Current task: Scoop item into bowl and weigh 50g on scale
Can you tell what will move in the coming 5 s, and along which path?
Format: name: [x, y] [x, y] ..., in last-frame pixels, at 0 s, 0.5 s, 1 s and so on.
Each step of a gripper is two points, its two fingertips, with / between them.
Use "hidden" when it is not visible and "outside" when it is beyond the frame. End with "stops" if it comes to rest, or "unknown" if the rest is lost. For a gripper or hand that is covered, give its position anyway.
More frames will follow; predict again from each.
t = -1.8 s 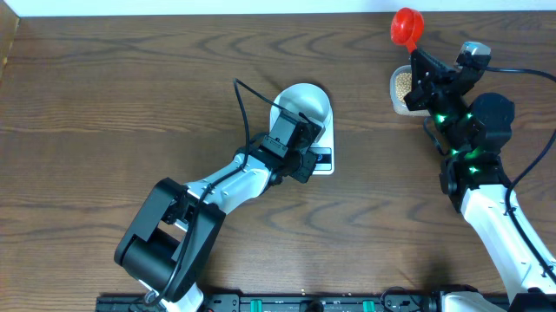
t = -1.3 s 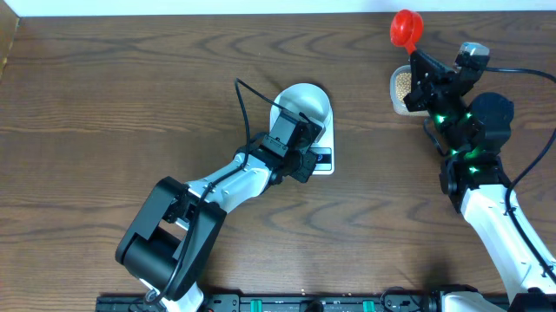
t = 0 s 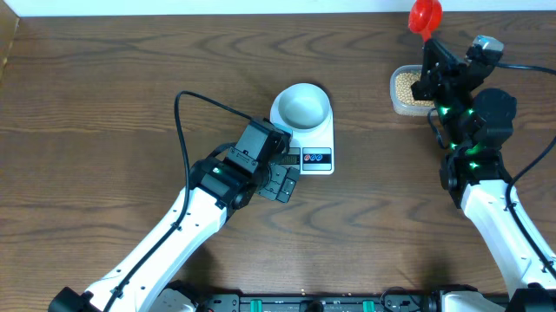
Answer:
red plastic scoop: [426, 19] [415, 16] [415, 16] [415, 16] [415, 12] [406, 7] [389, 14] [378, 35] [404, 61] [444, 93] [448, 97]
robot's left gripper: [254, 159]/[291, 178] [238, 159]/[275, 179] [203, 150]/[242, 172] [200, 148]/[241, 168] [201, 138]/[243, 157] [219, 135]/[251, 168] [214, 129]/[245, 165] stops
robot's right gripper: [428, 43]/[428, 43] [420, 39]/[420, 39] [420, 39]/[420, 39] [420, 39]/[420, 39] [419, 39]/[419, 39] [412, 26]/[412, 26] [395, 35]/[395, 35] [387, 53]/[387, 53] [414, 84]/[414, 84] [447, 109]/[447, 109] [454, 121]/[454, 121]

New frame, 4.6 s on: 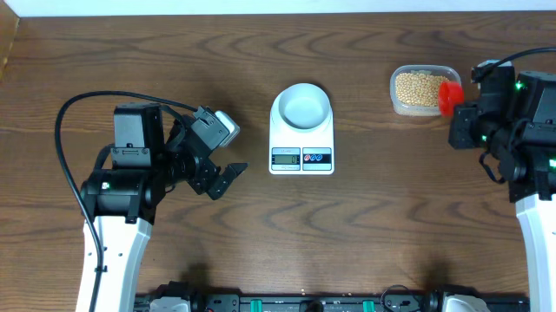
red plastic scoop: [452, 100] [447, 96] [442, 93] [437, 89] [434, 91] [432, 92] [431, 94] [433, 94] [436, 93] [438, 91] [440, 87]
robot's right gripper: [456, 109]/[456, 109] [449, 122]/[449, 122] [444, 95]/[444, 95] [435, 101]/[435, 101] [423, 103]/[423, 103] [431, 104]/[431, 104] [431, 109]/[431, 109] [432, 110]/[432, 110] [443, 108]/[443, 108] [449, 106]/[449, 106] [453, 102]/[453, 102]

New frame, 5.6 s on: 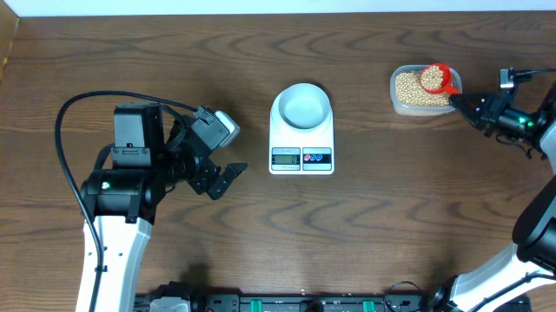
red plastic scoop: [438, 80] [398, 75] [362, 73] [346, 80] [330, 87] [319, 91] [317, 93] stops
robot's right gripper: [451, 98]/[451, 98] [432, 96]/[432, 96] [371, 89]/[371, 89] [337, 98]/[337, 98] [337, 104]/[337, 104] [338, 104]/[338, 104] [332, 106]/[332, 106] [333, 106]/[333, 106] [333, 106]/[333, 106] [333, 105]/[333, 105] [328, 105]/[328, 105]

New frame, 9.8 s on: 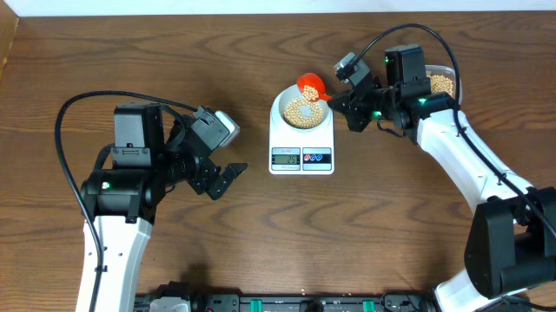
red plastic scoop: [314, 88] [315, 86] [314, 86] [314, 87] [332, 79] [373, 65] [414, 51] [421, 78] [421, 82] [418, 87] [413, 90]
robot's right gripper: [330, 102]/[330, 102] [330, 102]/[330, 102] [329, 103]/[329, 103] [331, 101]/[331, 101] [331, 98]/[331, 98] [330, 91]/[330, 91] [422, 74]/[422, 74] [427, 94]/[427, 94] [426, 98]/[426, 98] [424, 104]/[424, 104] [414, 107]/[414, 107]

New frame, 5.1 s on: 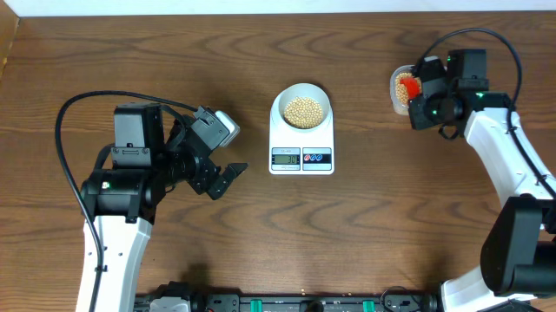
red plastic scoop: [413, 90] [425, 90] [423, 86] [388, 82] [352, 77] [332, 77] [325, 81] [318, 84] [315, 84] [314, 83] [355, 58]
robot's right gripper: [414, 107]/[414, 107] [431, 104]/[431, 104] [440, 99]/[440, 99] [427, 90]/[427, 90] [378, 86]/[378, 86] [333, 98]/[333, 98] [332, 98]/[332, 98] [332, 98]/[332, 98] [327, 100]/[327, 100] [329, 98]/[329, 98] [368, 77]/[368, 77]

